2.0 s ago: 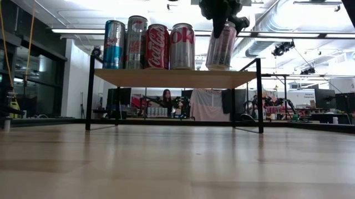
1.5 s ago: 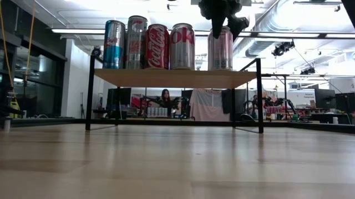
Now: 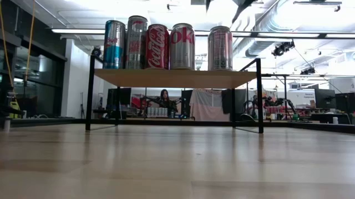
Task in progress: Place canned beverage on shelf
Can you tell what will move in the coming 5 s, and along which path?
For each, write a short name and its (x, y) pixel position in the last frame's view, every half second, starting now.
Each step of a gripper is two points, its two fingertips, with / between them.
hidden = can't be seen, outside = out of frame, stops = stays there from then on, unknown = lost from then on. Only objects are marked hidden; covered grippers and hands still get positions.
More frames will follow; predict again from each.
silver Diet Coke can: (220, 49) (217, 49) (215, 50) (220, 52) (216, 44) (205, 42) (196, 52) (192, 54) stops
robot's right gripper: (208, 16)/(232, 23) (202, 33)/(227, 37) (203, 39)/(227, 41) (207, 40)/(225, 40) (207, 31)/(219, 33) (199, 25)/(204, 32) (193, 37)/(193, 45) (187, 40)/(186, 49) (185, 39)/(185, 49) (180, 21)/(183, 33) (198, 19)/(205, 30)

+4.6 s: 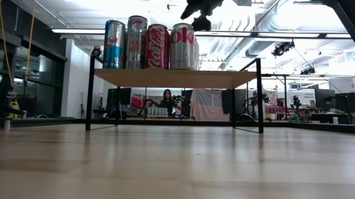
robot's right gripper: (182, 19)/(185, 33) (206, 25)/(213, 34) (211, 55)/(211, 56) (207, 56)/(207, 56) (200, 61)/(200, 61) (196, 60)/(196, 60) (202, 54)/(202, 54) (213, 15)/(213, 15) outside outside outside

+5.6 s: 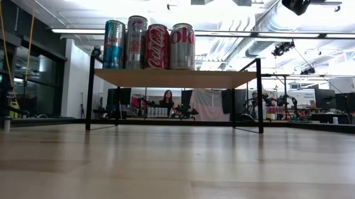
silver Diet Coke can: hidden hidden hidden hidden hidden hidden hidden (205, 2) (208, 40) (207, 45) (207, 44)
robot's left gripper: outside outside outside outside outside outside outside outside (201, 27)/(205, 24) (201, 32)/(206, 28) (204, 31)/(208, 26)
robot's right gripper: outside outside outside outside outside outside outside outside outside (228, 21)/(228, 21) (230, 33)/(230, 33)

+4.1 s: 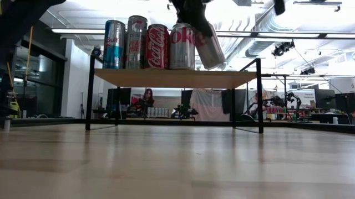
robot's left gripper: (202, 32)/(206, 29) (202, 32)/(207, 27) (205, 30)/(210, 25) (205, 30)/(210, 25) (207, 39)/(212, 35) (209, 39)/(214, 34) (209, 26)/(216, 20) outside outside outside outside
robot's right gripper: outside (228, 26)/(228, 26) (230, 33)/(230, 33) (225, 47)/(225, 47) (225, 47)/(225, 47) (224, 45)/(224, 45) (224, 41)/(224, 41) (231, 16)/(231, 16) (230, 5)/(230, 5) (216, 29)/(216, 29) (212, 36)/(212, 36)

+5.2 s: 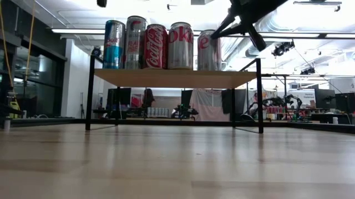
silver Diet Coke can: (210, 51) (207, 54) (204, 57) (201, 58) (200, 58) (197, 58) (194, 58) stops
robot's right gripper: (212, 38)/(212, 38) (213, 45)/(213, 45) (215, 52)/(215, 52) (216, 49)/(216, 49) (214, 58)/(214, 58) (207, 61)/(207, 61) (203, 58)/(203, 58) (209, 63)/(209, 63) (206, 58)/(206, 58) (201, 63)/(201, 63) (199, 61)/(199, 61)

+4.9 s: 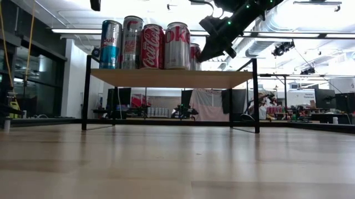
robot's right gripper: (199, 61)/(199, 61) (196, 57)/(196, 57) (205, 50)/(205, 50) (208, 42)/(208, 42) (207, 42)/(207, 42) (218, 54)/(218, 54) (208, 63)/(208, 63) (197, 67)/(197, 67) (192, 65)/(192, 65) (213, 25)/(213, 25) outside

